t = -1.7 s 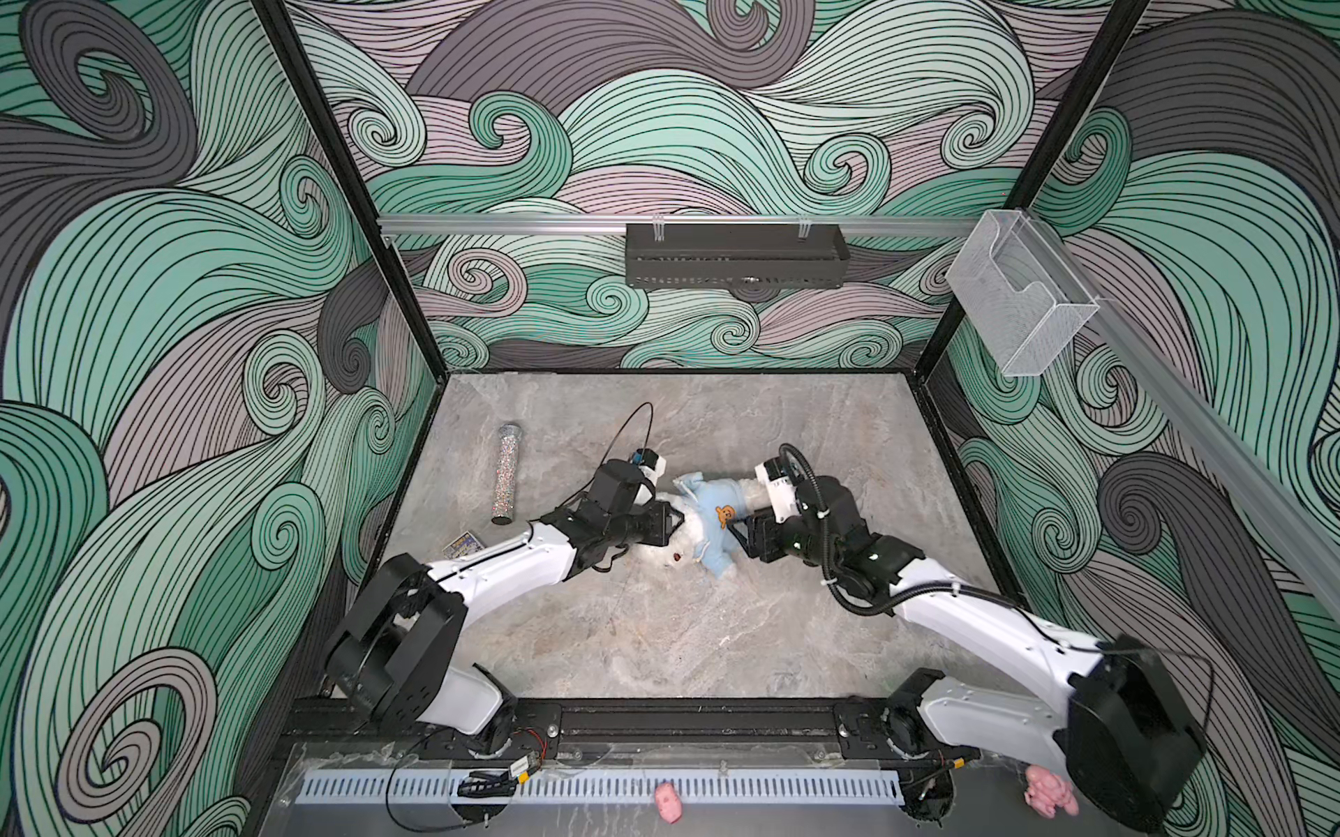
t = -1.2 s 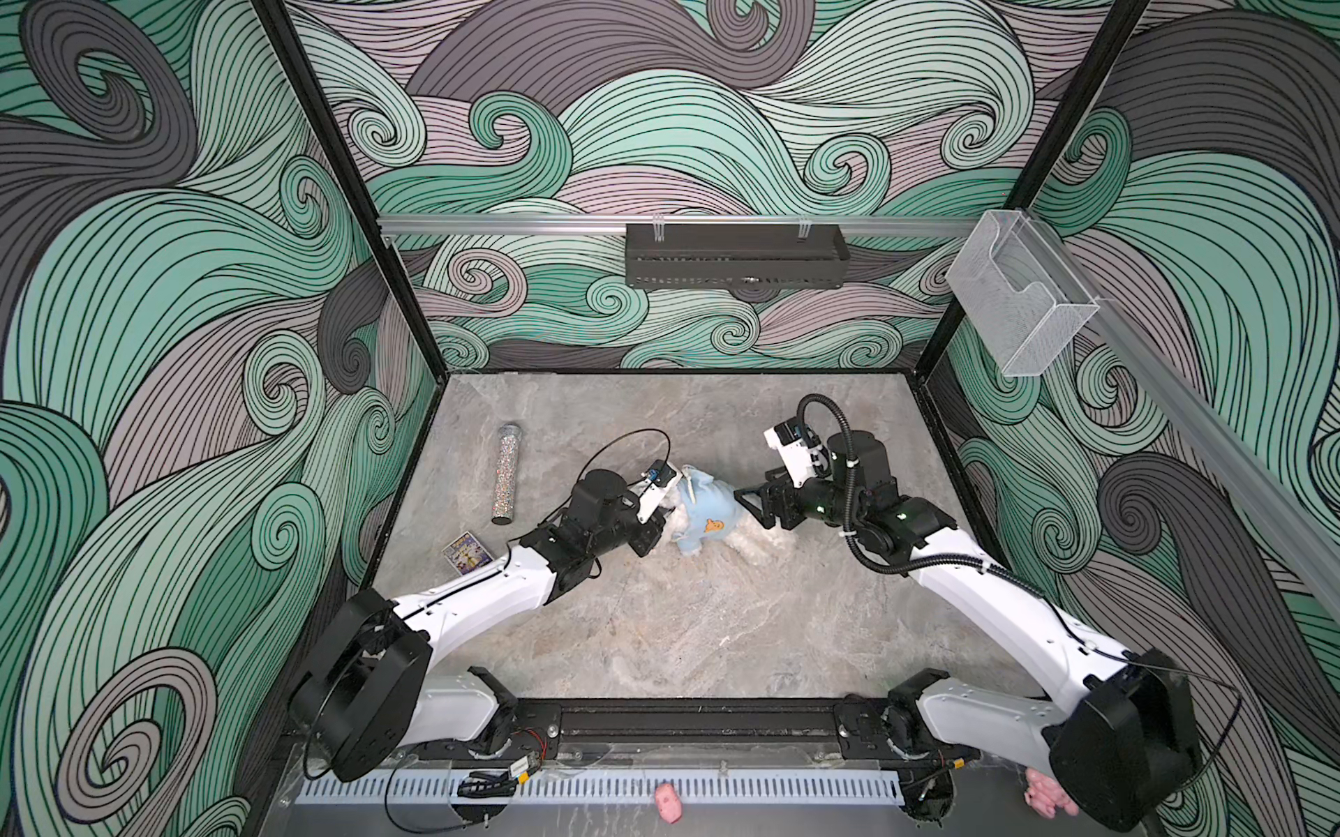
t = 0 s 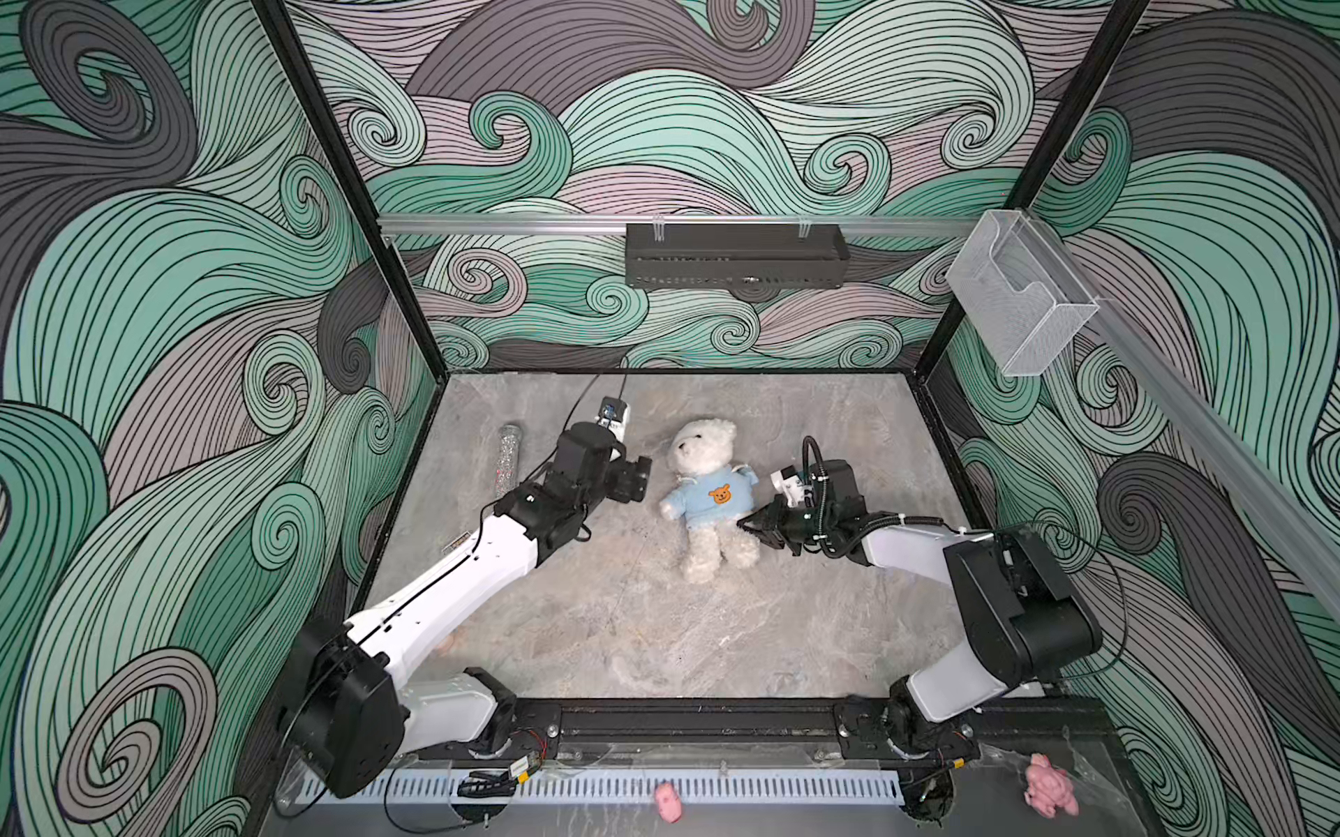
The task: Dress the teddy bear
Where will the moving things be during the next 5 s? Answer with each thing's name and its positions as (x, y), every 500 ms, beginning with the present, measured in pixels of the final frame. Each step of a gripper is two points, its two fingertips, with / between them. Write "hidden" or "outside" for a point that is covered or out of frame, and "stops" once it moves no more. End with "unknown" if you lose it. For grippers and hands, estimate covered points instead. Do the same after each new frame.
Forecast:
white teddy bear: (710, 498) (717, 498) (728, 498) (734, 501) (733, 511) (729, 525) (725, 539) (724, 540) (724, 537) (724, 534) (729, 546)
light blue shirt: (712, 496) (724, 499) (736, 499) (744, 499) (741, 505) (733, 513) (726, 521) stops
robot's left gripper: (602, 446)/(648, 459) (696, 513)/(714, 546) (713, 499)/(720, 525) (731, 499)/(731, 500) (720, 510)/(721, 511) (728, 528)/(728, 529) (732, 550)/(732, 550) (726, 561)/(726, 562) (704, 531)/(726, 551) (721, 502)/(750, 524) (730, 516)/(731, 516)
robot's right gripper: (738, 526)/(738, 527) (740, 541)/(741, 542) (741, 538)/(742, 539) (748, 537)/(752, 540) (737, 525)/(761, 520) (734, 518)/(759, 512) (743, 509)/(759, 513) (742, 503)/(748, 506) (743, 490)/(743, 490) (746, 501)/(747, 501) (748, 512)/(757, 512)

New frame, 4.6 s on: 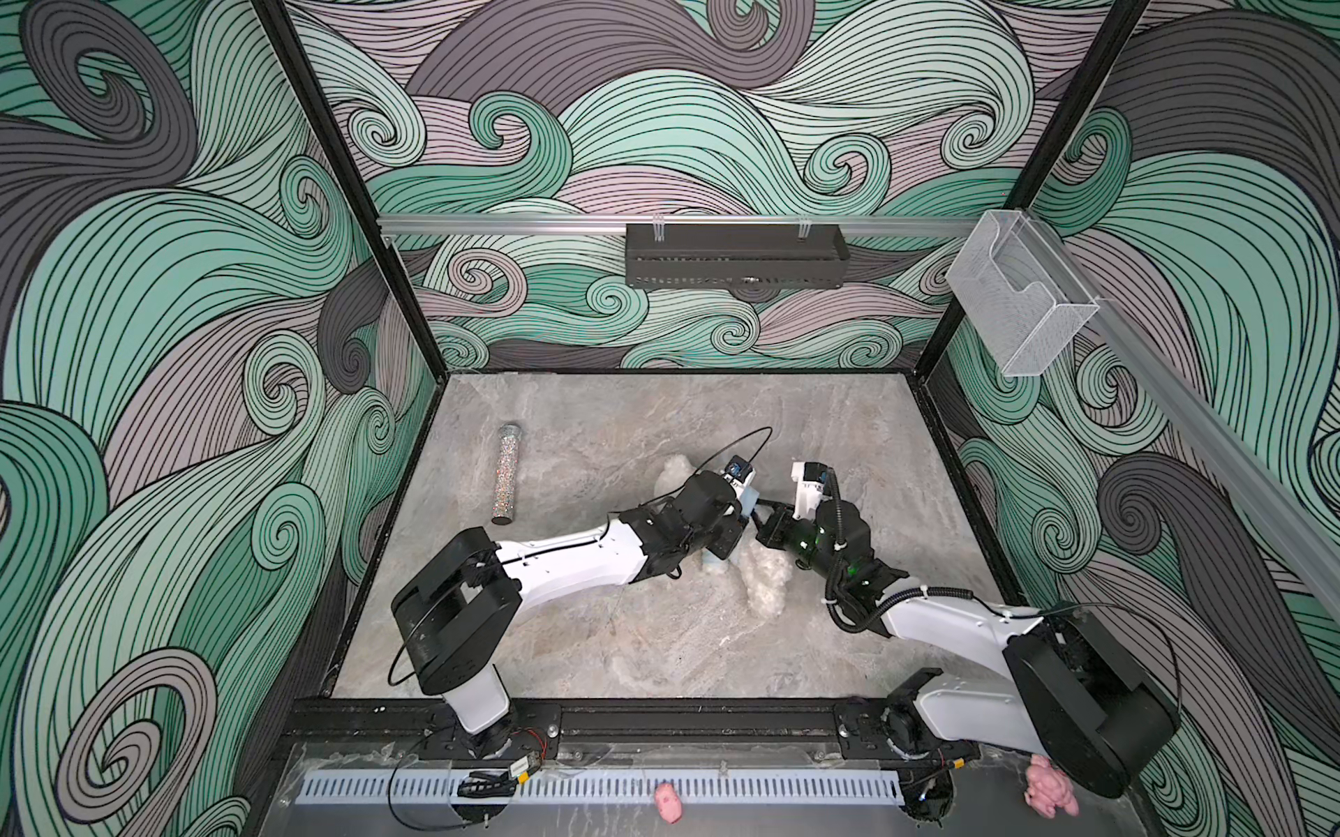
white teddy bear: (724, 534) (728, 547) (727, 550) (727, 549) (731, 551) (735, 559) (735, 559) (737, 552) (741, 548) (745, 545) (732, 547)
light blue shirt: (729, 521) (725, 529) (721, 538) (723, 540) (727, 541) (727, 544) (725, 549) (732, 543) (740, 538) (753, 529) (742, 532)
robot's left gripper: (723, 504)/(746, 521) (731, 517)/(732, 517) (739, 533)/(740, 533) (748, 540)/(749, 541) (741, 556)/(741, 557) (737, 543)/(738, 543) (738, 544)/(738, 545) (757, 540)/(757, 540) (765, 553)/(765, 554) (759, 553)/(769, 573) (705, 500)/(715, 515)
robot's right gripper: (747, 502)/(748, 502) (745, 515)/(757, 514) (733, 521)/(748, 519) (737, 514)/(748, 516) (736, 511)/(748, 513) (761, 528)/(782, 524) (743, 549)/(761, 544) (742, 521)/(756, 520) (755, 518)/(766, 520) (761, 516)/(763, 516) (754, 516)/(755, 515)

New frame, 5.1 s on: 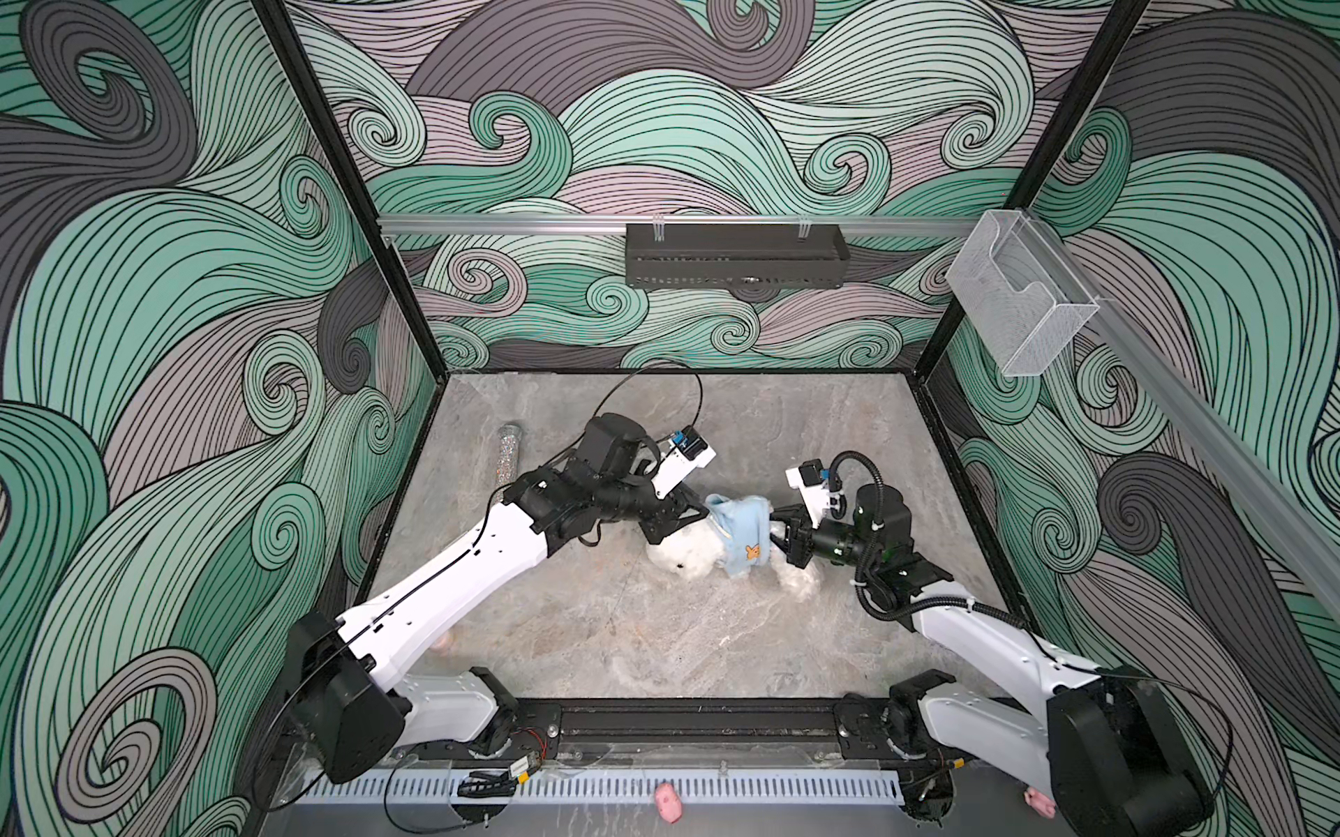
robot's left gripper: (701, 503)/(708, 513) (711, 512)/(711, 512) (715, 533)/(715, 534) (723, 518)/(726, 526) (726, 527)/(729, 538) (737, 516)/(742, 527) (737, 521)/(738, 523) (734, 510)/(734, 510) (724, 506)/(724, 507) (722, 504)/(727, 513) (738, 506)/(743, 522)

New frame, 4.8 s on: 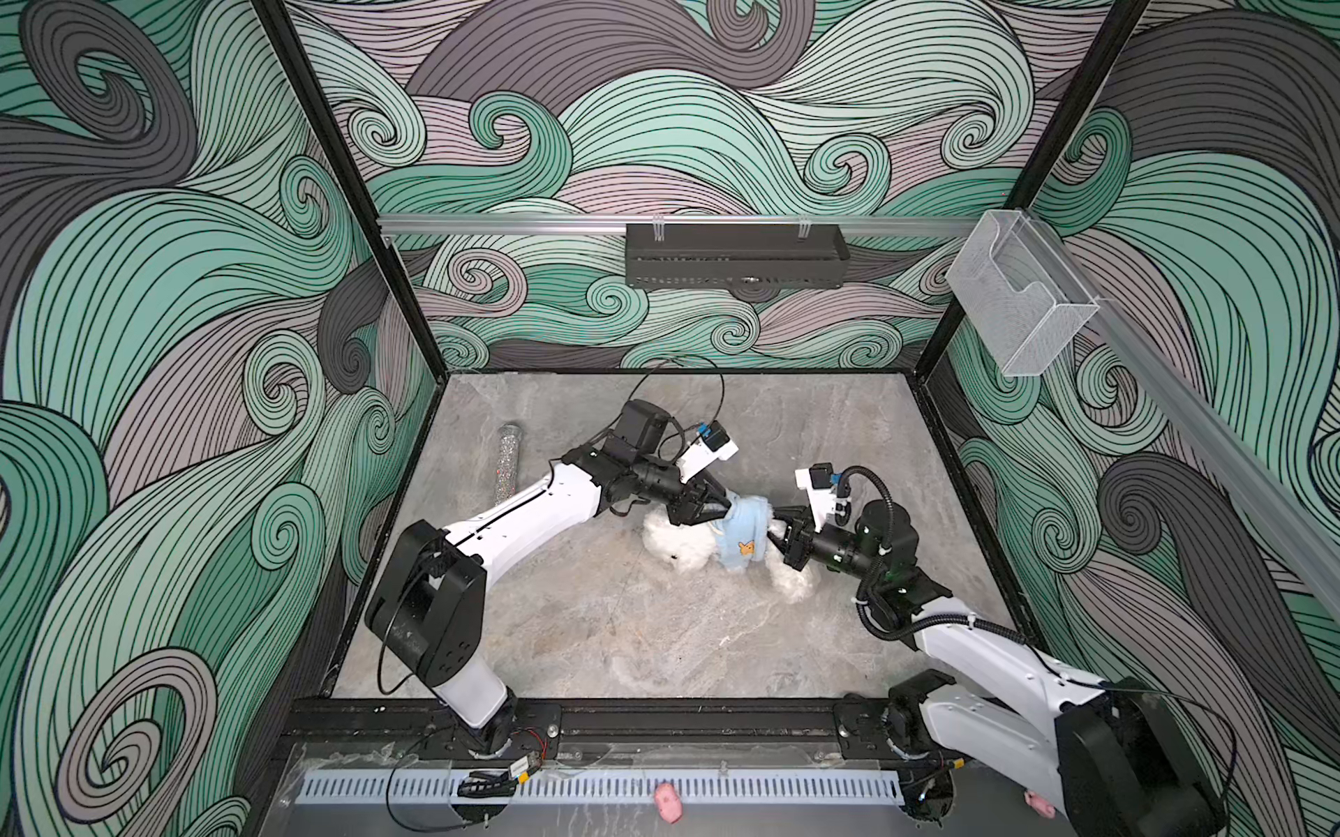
white teddy bear: (729, 544) (719, 550) (711, 544) (703, 538) (699, 536) (712, 543) (718, 543) (719, 545) (724, 553) (729, 561) (717, 556)
robot's left gripper: (731, 501)/(736, 514) (742, 516)/(747, 532) (741, 522)/(741, 523) (717, 513)/(718, 514) (717, 513)/(718, 514) (718, 516)/(718, 517) (720, 524)/(720, 524) (709, 510)/(709, 511) (723, 517)/(734, 536) (701, 525)/(735, 557) (716, 529)/(746, 555)
robot's right gripper: (751, 515)/(752, 514) (741, 514)/(742, 513) (738, 514)/(739, 514) (762, 519)/(778, 512) (737, 530)/(747, 521) (742, 516)/(742, 516) (761, 520)/(761, 520) (786, 535)/(786, 535) (767, 528)/(767, 528) (754, 527)/(754, 527) (750, 528)/(750, 528)

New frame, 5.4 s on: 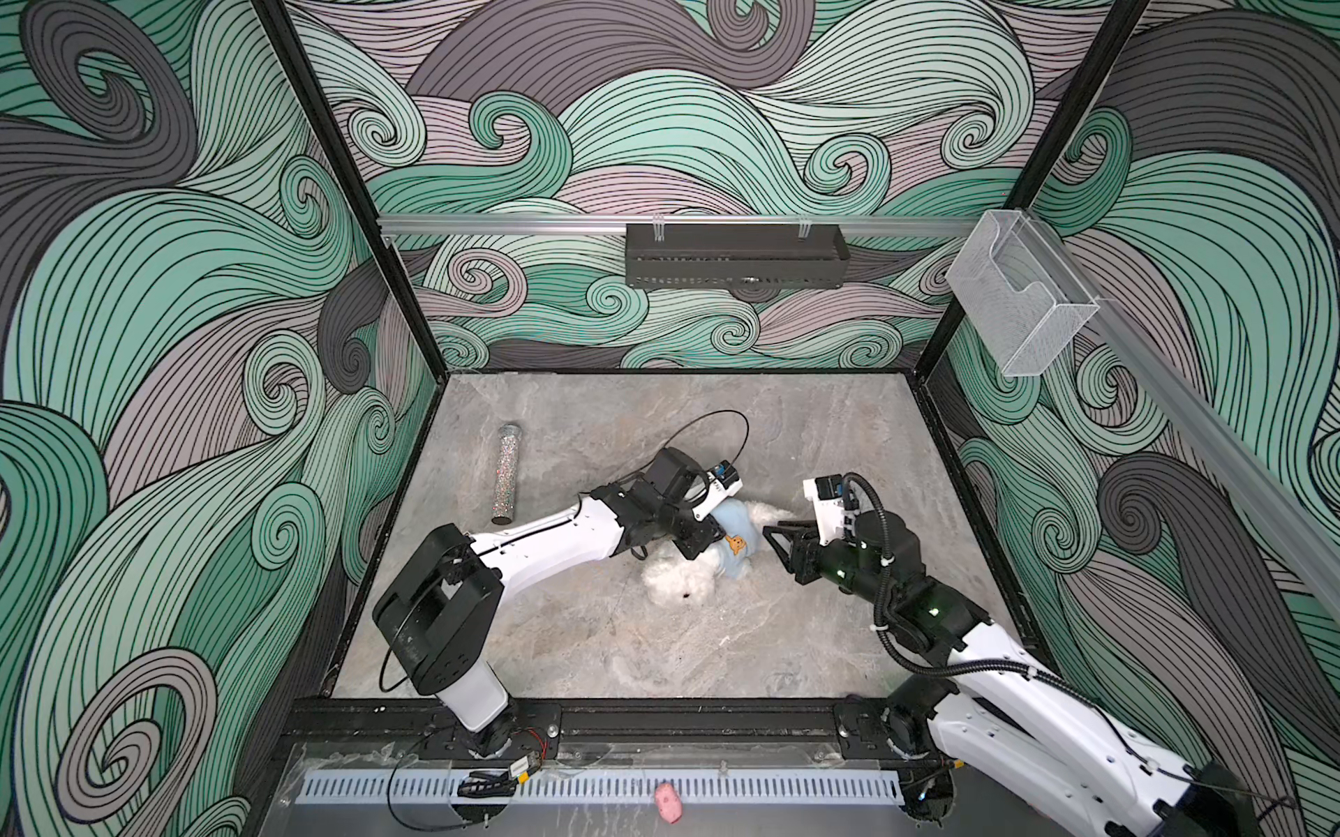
robot's left gripper: (715, 525)/(723, 535) (696, 526)/(699, 536) (701, 536)/(703, 546) (701, 523)/(704, 537) (678, 499)/(684, 521) (684, 514)/(685, 519) (689, 527)/(690, 533) (699, 524)/(700, 531) (703, 537)/(703, 549) (709, 533)/(709, 545) (721, 533)/(723, 548)
robot's right gripper: (763, 530)/(776, 527) (744, 534)/(772, 513) (714, 552)/(737, 520) (713, 545)/(718, 537) stops

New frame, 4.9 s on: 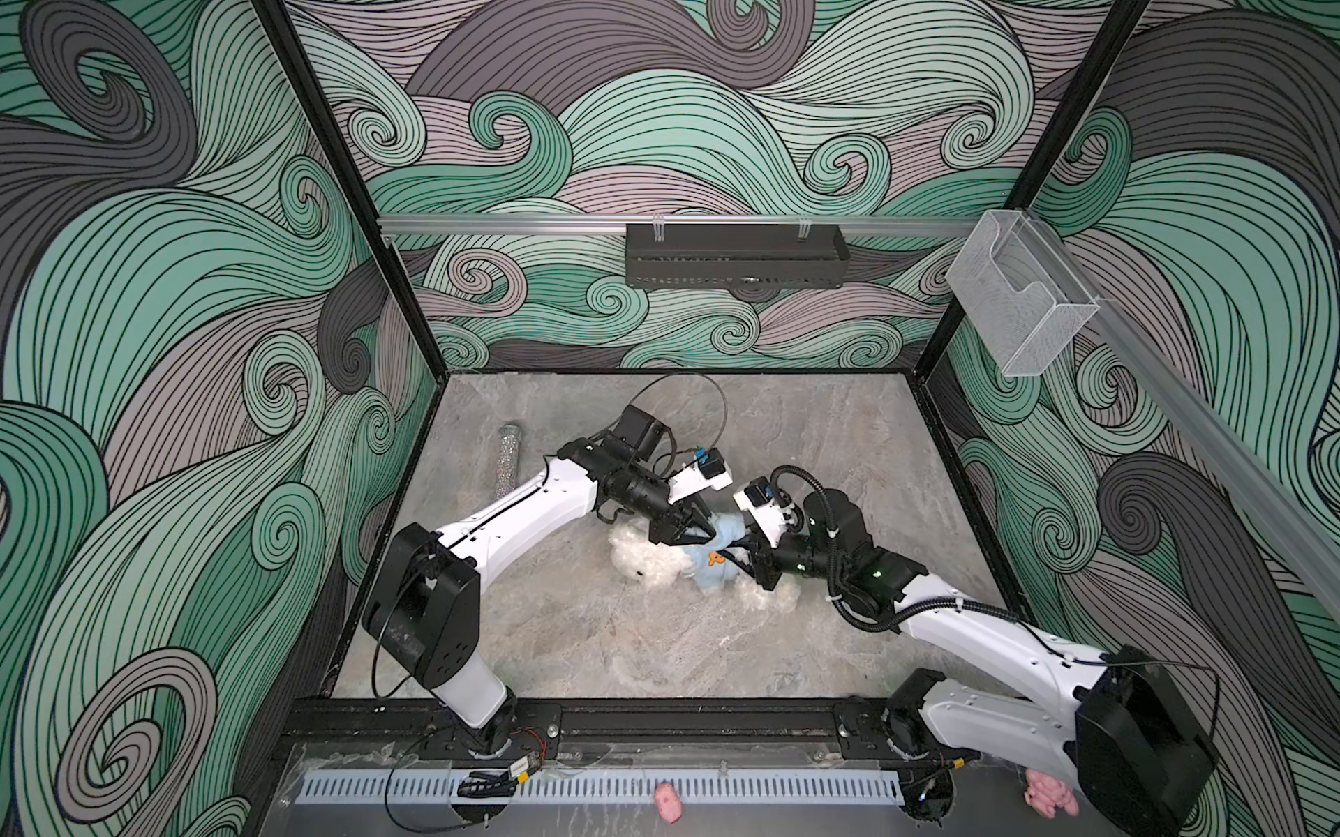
white teddy bear: (697, 555) (710, 555) (728, 541) (732, 537) (727, 537) (718, 542) (714, 546) (718, 548) (750, 536) (745, 536) (752, 523)
light blue shirt: (716, 546) (727, 546) (736, 529) (737, 524) (735, 525) (733, 531) (735, 538) (735, 538) (754, 521) (756, 519) (754, 508)
robot's left gripper: (719, 530)/(720, 545) (734, 538)/(735, 539) (724, 509)/(725, 510) (714, 507)/(714, 508) (704, 497)/(709, 507) (717, 508)/(721, 518) (733, 517)/(737, 533) (743, 526)/(743, 527) (729, 502)/(730, 502) (725, 495)/(726, 497) (725, 510)/(729, 522)
robot's right gripper: (714, 547)/(718, 541) (724, 545)/(729, 541) (749, 523)/(754, 520) (749, 521)/(754, 518) (740, 527)/(745, 524) (738, 532)/(742, 528) (735, 533)/(739, 529) (734, 532)/(738, 530) (764, 518)/(768, 516) stops

